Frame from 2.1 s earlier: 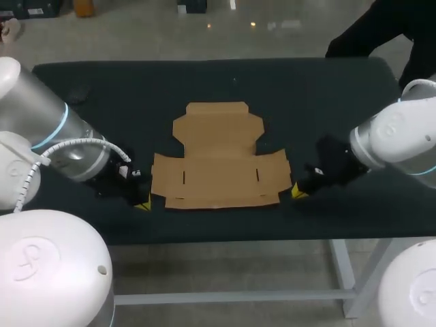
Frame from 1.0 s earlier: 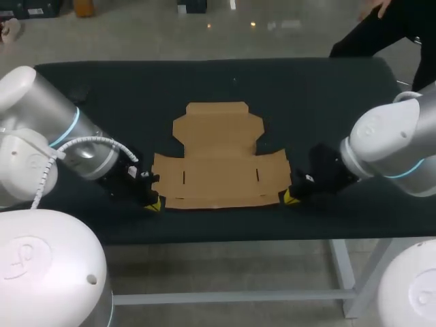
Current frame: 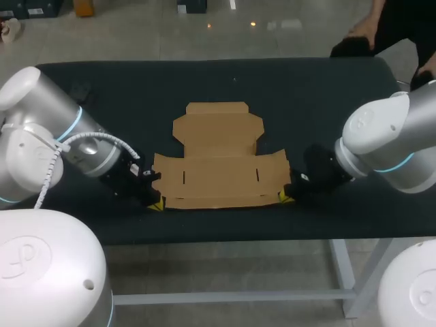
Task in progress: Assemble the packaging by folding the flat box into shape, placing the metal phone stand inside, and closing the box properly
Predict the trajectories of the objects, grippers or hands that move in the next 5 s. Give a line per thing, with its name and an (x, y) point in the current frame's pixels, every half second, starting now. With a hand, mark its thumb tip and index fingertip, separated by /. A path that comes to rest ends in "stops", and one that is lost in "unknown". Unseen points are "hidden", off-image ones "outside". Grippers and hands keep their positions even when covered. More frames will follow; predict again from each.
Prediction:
robot's left gripper: (158, 205) (161, 203) (162, 202) (164, 201) (167, 199) (173, 195) (179, 195) (183, 195) (186, 195) (186, 198) (189, 199)
robot's right gripper: (285, 198) (284, 197) (282, 195) (281, 193) (280, 192) (279, 191) (277, 189) (275, 189) (273, 189) (272, 190) (269, 191)

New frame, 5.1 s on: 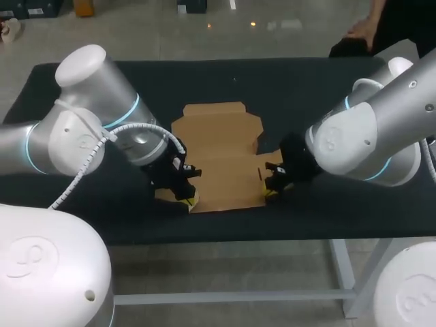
bystander's hand: (370, 50)/(347, 37) outside outside outside outside (375, 17)/(362, 21) (373, 43)/(344, 40) stops
robot's left gripper: (190, 199) (192, 201) (194, 203) (197, 206) (198, 206) (198, 206) (195, 195) (182, 183) (172, 172) (170, 161) (159, 146)
robot's right gripper: (269, 191) (268, 192) (267, 193) (265, 194) (262, 197) (261, 200) (270, 188) (280, 180) (289, 169) (300, 162) (303, 145)

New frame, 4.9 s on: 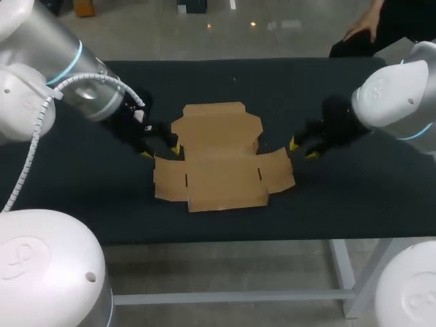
robot's left gripper: (162, 149) (149, 136) (151, 133) (156, 124) (155, 120) (153, 119) (151, 120) (148, 121) (143, 124) (143, 127) (144, 128)
robot's right gripper: (303, 149) (301, 134) (301, 133) (290, 128) (278, 121) (271, 119) (267, 120) (261, 121) (255, 123) (252, 123) (255, 114)

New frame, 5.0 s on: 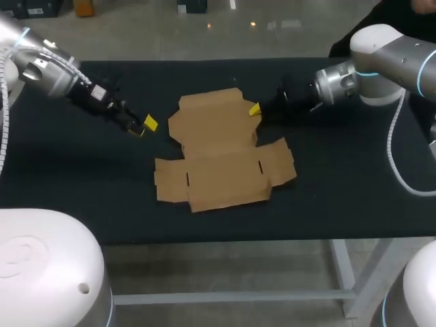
brown cardboard box: (221, 153) (222, 153) (225, 142) (224, 136) (222, 132) (219, 126) (216, 117) (214, 110) (212, 107) (211, 104) (210, 103)
robot's left gripper: (144, 128) (145, 126) (150, 116) (150, 102) (151, 98) (149, 93) (163, 81) (177, 77) (184, 76) stops
robot's right gripper: (255, 114) (256, 113) (262, 103) (262, 94) (261, 92) (258, 85) (257, 78) (255, 73) (252, 69) stops

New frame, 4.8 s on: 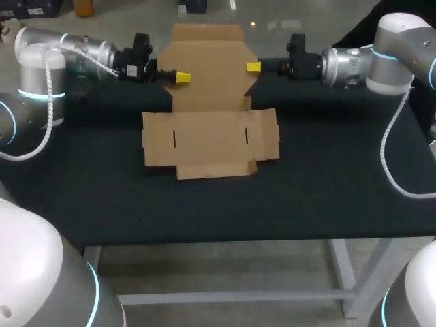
brown cardboard box: (210, 104) (209, 102) (209, 99) (208, 91) (210, 81) (214, 73) (215, 72) (215, 72) (215, 72) (220, 69) (223, 64)
robot's left gripper: (186, 75) (185, 75) (187, 73) (183, 65) (185, 54) (190, 44) (191, 45) (191, 45) (191, 45) (195, 42) (197, 34)
robot's right gripper: (251, 68) (251, 67) (250, 67) (269, 64) (284, 71) (287, 79) (287, 81) (276, 91) (265, 115) (265, 124) (272, 137)

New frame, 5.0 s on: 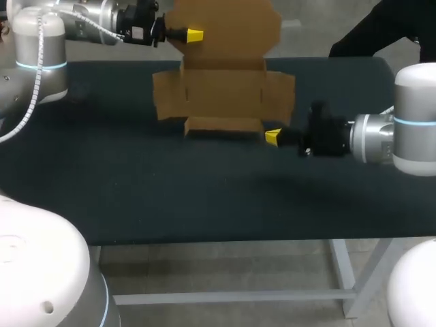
brown cardboard box: (223, 64) (223, 80) (223, 85) (223, 89) (223, 94) (222, 96) (222, 98) stops
robot's left gripper: (197, 34) (197, 49) (197, 62) (198, 66) (198, 66) (196, 69) (197, 74) (195, 77) stops
robot's right gripper: (272, 137) (274, 151) (271, 159) (262, 161) (257, 160) (248, 163) (240, 167) (236, 166) (236, 166) (228, 167) (228, 166)

